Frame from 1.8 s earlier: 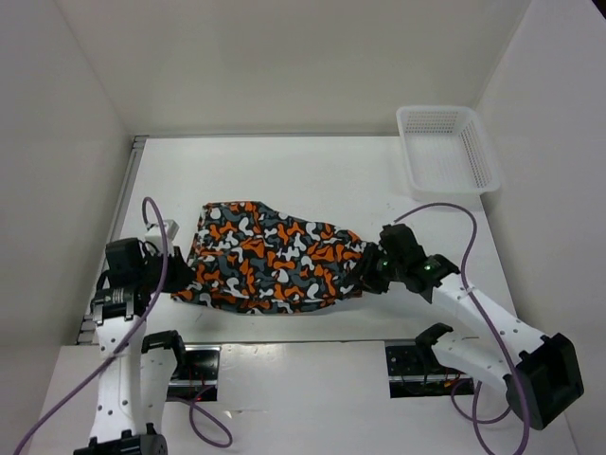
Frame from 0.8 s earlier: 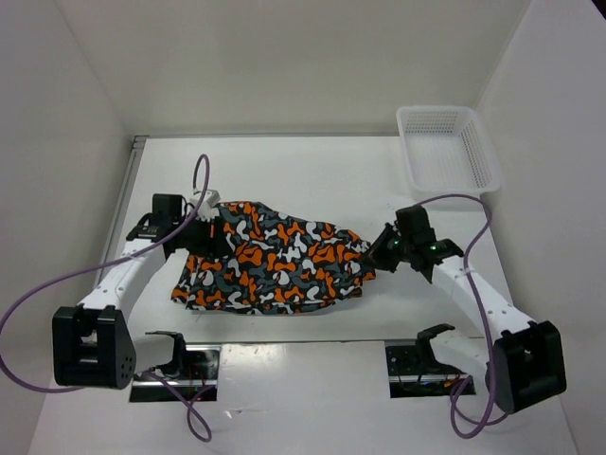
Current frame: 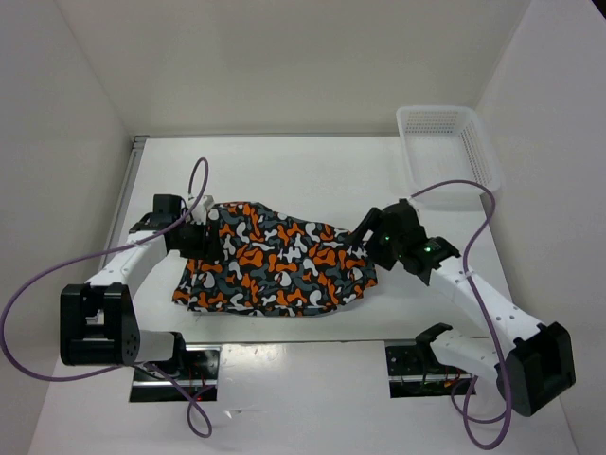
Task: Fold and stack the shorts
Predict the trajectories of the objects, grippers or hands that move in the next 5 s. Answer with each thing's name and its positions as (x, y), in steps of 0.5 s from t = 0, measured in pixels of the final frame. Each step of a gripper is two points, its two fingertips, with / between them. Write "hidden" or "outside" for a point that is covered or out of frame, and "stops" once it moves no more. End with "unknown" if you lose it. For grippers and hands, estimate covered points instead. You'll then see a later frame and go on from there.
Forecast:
orange camouflage shorts: (269, 263) (265, 262) (268, 260) (282, 254) (291, 238) (290, 246) (287, 243) (280, 248) (271, 253) (262, 256) (262, 254)
robot's left gripper: (206, 254)/(224, 256) (184, 260)/(211, 259) (189, 254)/(208, 253) (231, 256)/(231, 256) (231, 253)/(231, 253) (216, 256)/(239, 261) (212, 255)/(212, 255) (217, 259)/(217, 259) (219, 258)/(219, 258) (220, 259)/(220, 259) (208, 240)/(212, 240)
robot's right gripper: (346, 240)/(367, 256) (346, 265)/(369, 282) (351, 273)/(352, 273) (364, 244)/(364, 244) (362, 201)/(363, 201) (354, 209)/(355, 209) (354, 202)/(354, 202) (322, 204)/(322, 205) (265, 225)/(267, 225) (250, 212)/(253, 212) (258, 251)/(274, 248)

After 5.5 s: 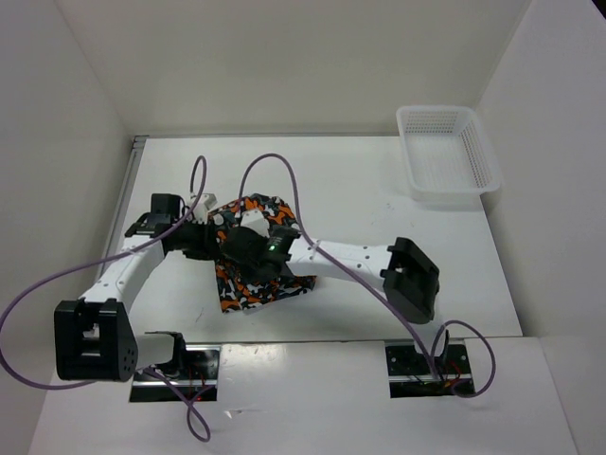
robot's left gripper: (219, 255)/(223, 255) (207, 245)/(212, 245) (203, 244)/(208, 244) (193, 239)/(198, 239) (194, 239)/(199, 239) stops
robot's right gripper: (250, 274)/(272, 266) (263, 277)/(266, 275) (251, 258)/(251, 258) (239, 263)/(262, 253) (259, 269)/(266, 266) (259, 258)/(261, 257) (257, 270)/(278, 258) (257, 275)/(277, 263) (250, 275)/(272, 261) (253, 280)/(271, 267) (262, 278)/(274, 270)

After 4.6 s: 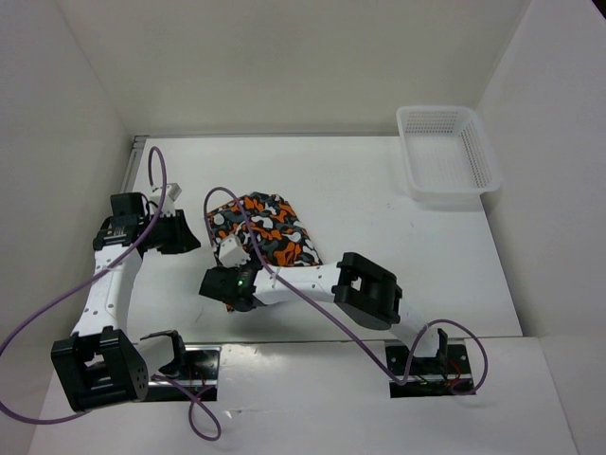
orange camouflage shorts: (263, 250) (262, 250) (261, 250) (249, 258) stops
robot's left gripper: (194, 244)/(200, 243) (195, 244)/(200, 244) (195, 245)/(200, 244) (198, 255)/(204, 254) (193, 261)/(198, 261) (191, 263)/(196, 263) (187, 229)/(192, 229) (221, 251)/(223, 251) (218, 280)/(219, 280) (214, 268)/(215, 268) (213, 265)/(215, 265)
robot's right gripper: (255, 280)/(271, 269) (265, 277)/(274, 271) (266, 269)/(266, 269) (234, 247)/(234, 247) (222, 263)/(222, 263) (213, 269)/(213, 269) (199, 267)/(230, 251) (265, 246)/(265, 246) (277, 277)/(277, 277) (256, 272)/(256, 272) (260, 254)/(260, 254)

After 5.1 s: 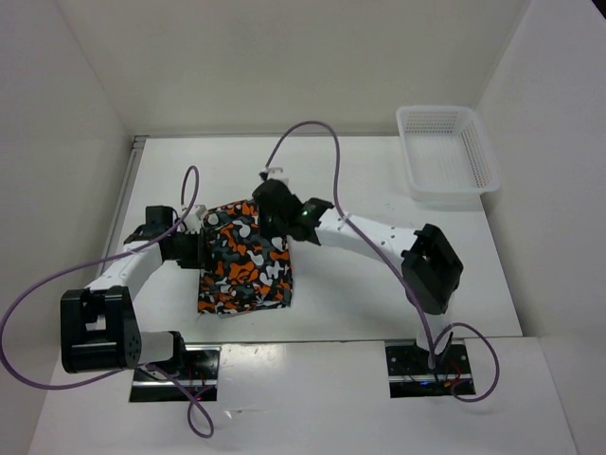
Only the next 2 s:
robot's left gripper: (213, 264)/(215, 264) (212, 262)/(215, 262) (197, 237)/(220, 238) (181, 212)/(210, 218) (172, 223)/(202, 225)
robot's right gripper: (261, 229)/(261, 229) (270, 225)/(270, 225) (274, 162)/(305, 166) (367, 181)/(396, 194) (375, 191)/(404, 206)

